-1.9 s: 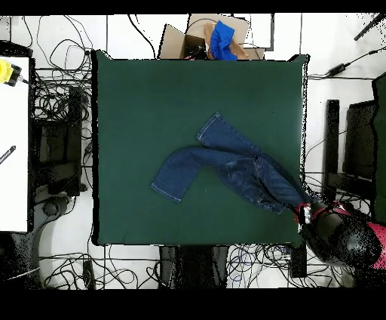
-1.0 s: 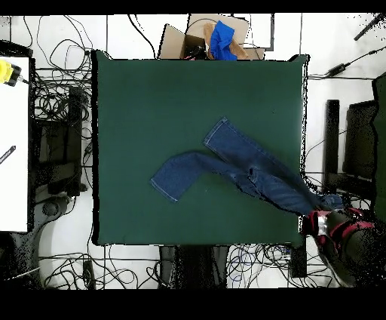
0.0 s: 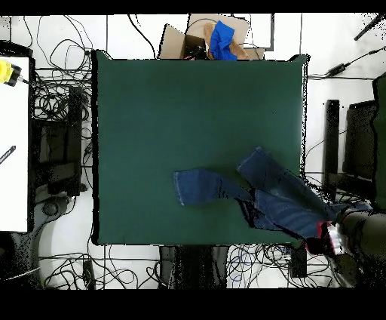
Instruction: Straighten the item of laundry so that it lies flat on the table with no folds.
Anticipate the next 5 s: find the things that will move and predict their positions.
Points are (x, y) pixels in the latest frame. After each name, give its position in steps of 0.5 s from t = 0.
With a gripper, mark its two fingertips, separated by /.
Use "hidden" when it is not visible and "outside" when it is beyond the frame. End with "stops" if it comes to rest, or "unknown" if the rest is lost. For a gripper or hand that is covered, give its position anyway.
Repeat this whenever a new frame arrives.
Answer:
blue jeans: (271, 198) (299, 207) (323, 209) (323, 194) (315, 190) (304, 181) (283, 174) (257, 175) (238, 178) (230, 181) (223, 184)
gripper: (336, 222)/(336, 222) (379, 237)/(380, 237) outside outside outside (367, 192)/(367, 192) (312, 178)/(312, 178) (244, 190)/(244, 190) (202, 194)/(202, 194) (185, 200)/(185, 200) (170, 207)/(170, 207)

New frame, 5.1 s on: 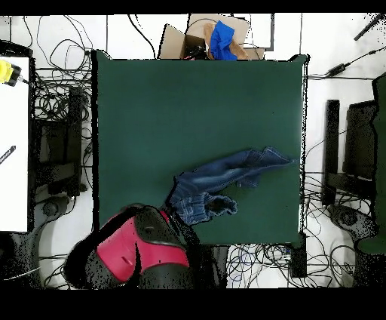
blue jeans: (222, 184) (218, 188) (215, 194) (209, 196) (209, 196) (208, 197) (203, 198) stops
gripper: (168, 208)/(168, 208) (170, 218)/(170, 218) (165, 233)/(165, 233) (140, 229)/(140, 230) (146, 234)/(146, 234) (146, 238)/(146, 238) (149, 235)/(149, 242) (151, 233)/(151, 245) (178, 223)/(177, 235) (231, 216)/(236, 227) (238, 208)/(247, 214)

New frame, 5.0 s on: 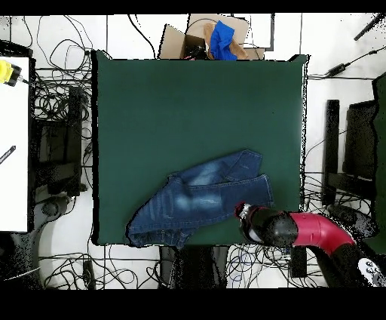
blue jeans: (200, 199) (200, 199) (200, 199) (200, 199) (200, 199) (200, 199) (199, 198) (196, 194) (195, 193) (193, 191) (189, 191)
gripper: (237, 207)/(246, 213) (235, 199)/(244, 203) (235, 198)/(244, 202) (235, 198)/(244, 202) (240, 200)/(240, 200) (240, 200)/(240, 200) (240, 198)/(240, 198) (237, 182)/(237, 182) (241, 173)/(241, 173) (238, 159)/(238, 159) (208, 144)/(208, 144)

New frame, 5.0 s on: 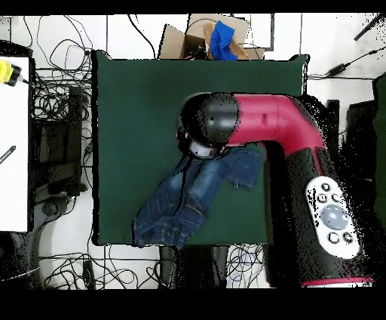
blue jeans: (188, 191) (179, 191) (173, 193) (174, 190) (176, 187) (172, 175) stops
gripper: (198, 142)/(198, 142) (144, 140)/(144, 140) (109, 147)/(109, 147) (132, 142)/(132, 142) (143, 133)/(152, 138) (142, 132)/(155, 139) (150, 116)/(163, 123) (180, 93)/(193, 100) (235, 114)/(246, 121) (253, 137)/(264, 141) (236, 146)/(247, 148)

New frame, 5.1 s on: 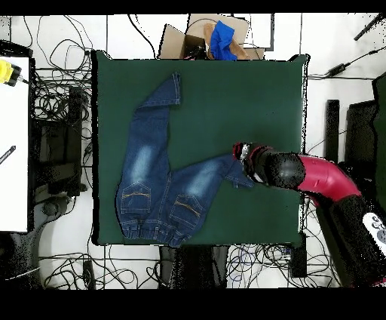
gripper: (235, 147)/(246, 149) (233, 155)/(244, 157) (229, 160)/(240, 161) (227, 158)/(237, 158) (224, 149)/(235, 150) (226, 144)/(237, 144) (226, 144)/(237, 145) (222, 153)/(233, 152) (221, 160)/(232, 158) (226, 166)/(236, 165) (226, 166)/(236, 165)

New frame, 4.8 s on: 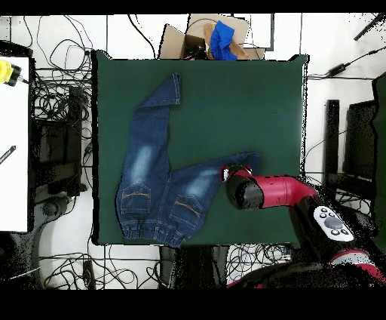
blue jeans: (173, 175) (173, 175) (173, 175) (173, 175) (175, 173) (185, 168) (190, 165) (192, 164) stops
gripper: (225, 166)/(236, 165) (231, 165)/(232, 165) (234, 164)/(234, 164) (234, 162)/(234, 162) (235, 155)/(235, 155) (250, 158)/(250, 158) (257, 158)/(257, 158) (252, 159)/(252, 159) (247, 159)/(247, 159) (246, 158)/(247, 158) (240, 156)/(253, 157)

